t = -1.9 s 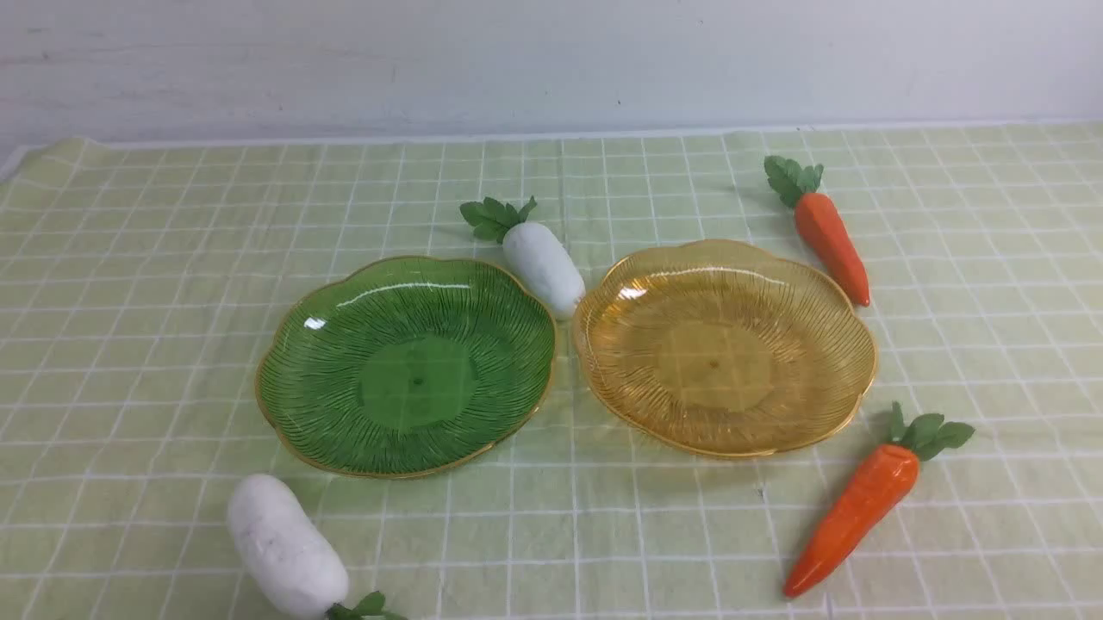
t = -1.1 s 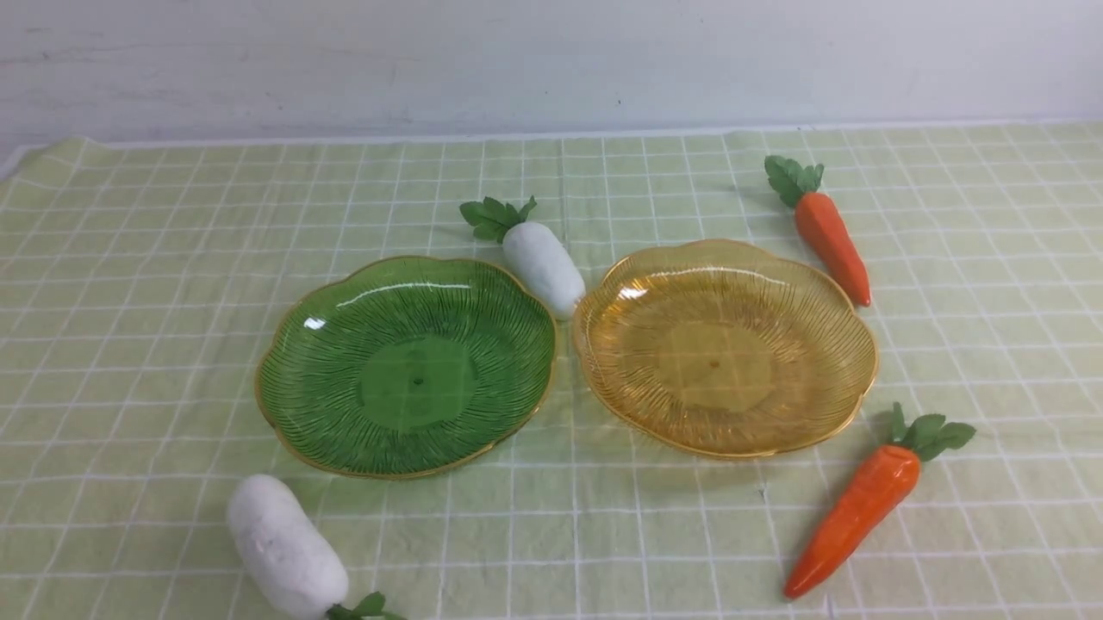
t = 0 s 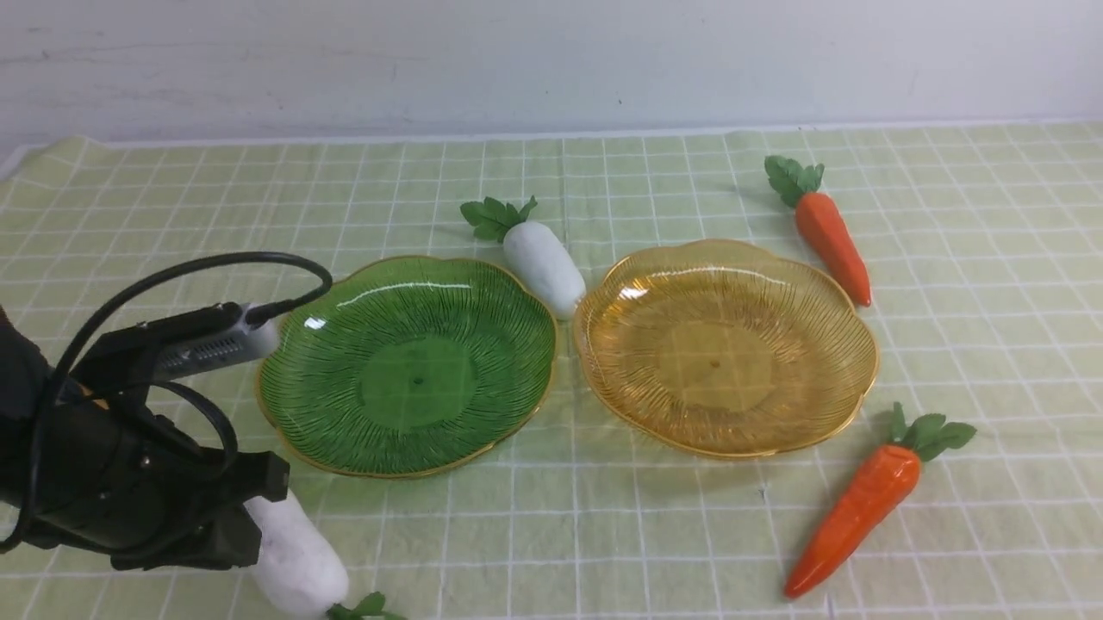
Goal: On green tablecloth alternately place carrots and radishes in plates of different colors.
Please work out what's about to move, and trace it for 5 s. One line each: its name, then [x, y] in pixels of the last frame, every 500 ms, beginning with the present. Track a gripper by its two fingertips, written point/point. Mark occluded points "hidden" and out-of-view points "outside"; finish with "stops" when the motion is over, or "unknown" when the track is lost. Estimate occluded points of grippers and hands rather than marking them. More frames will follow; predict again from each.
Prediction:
white radish: [291, 549] [291, 555] [259, 582] [281, 375] [312, 374] [342, 373] [370, 371] stops
white radish: [536, 258] [536, 258] [536, 258] [536, 258] [536, 258] [536, 258] [536, 258] [539, 261] [546, 262] [509, 207] [460, 138]
orange carrot: [870, 499] [870, 499] [870, 499] [865, 499] [815, 444] [764, 389] [703, 356] stops
robot's left gripper: [239, 551]/[252, 548] [223, 556]/[307, 525] [235, 567]/[296, 545] [250, 323]/[309, 310] [326, 325]/[392, 316] [420, 146]/[476, 132] [506, 220]/[556, 205] [506, 240]/[554, 228] [529, 244]/[569, 232] [528, 204]/[568, 193] [431, 92]/[482, 90]
robot's right gripper: outside [1029, 475]/[1031, 475] [905, 471]/[987, 489] [823, 495]/[906, 509] [922, 489]/[964, 492] [836, 269]/[871, 274] [772, 324]/[842, 332] [776, 323]/[842, 327] [815, 187]/[886, 180] [855, 191]/[925, 189] [832, 218]/[897, 217]

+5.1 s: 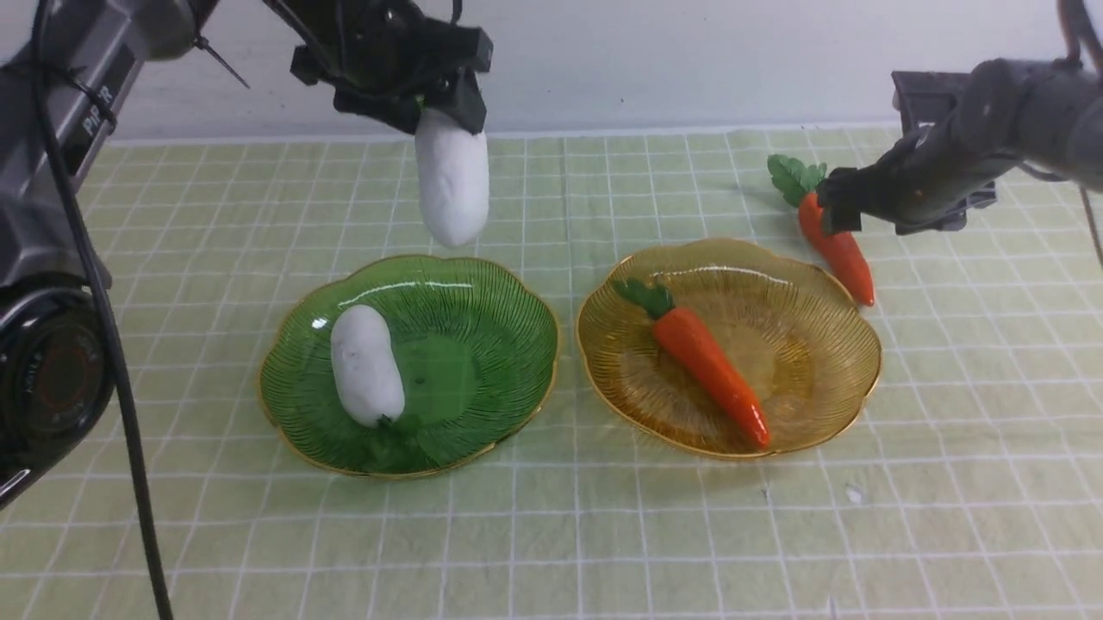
white radish: [452, 169] [471, 327] [434, 382] [449, 371] [461, 370] [446, 378] stops
orange carrot: [824, 229] [860, 227] [781, 207] [730, 319] stops
robot's left gripper: [427, 124]/[477, 122] [449, 287]/[499, 287] [414, 342]/[464, 346] [376, 247]/[452, 258] [280, 340]/[280, 340] [164, 428]/[164, 428] [71, 497]/[71, 497] [65, 497]/[65, 497] [44, 594]/[44, 594] outside outside
robot's right gripper: [826, 228]/[890, 226] [857, 258]/[880, 257] [785, 239]/[808, 239] [761, 281]/[836, 283] outside outside outside outside outside outside outside

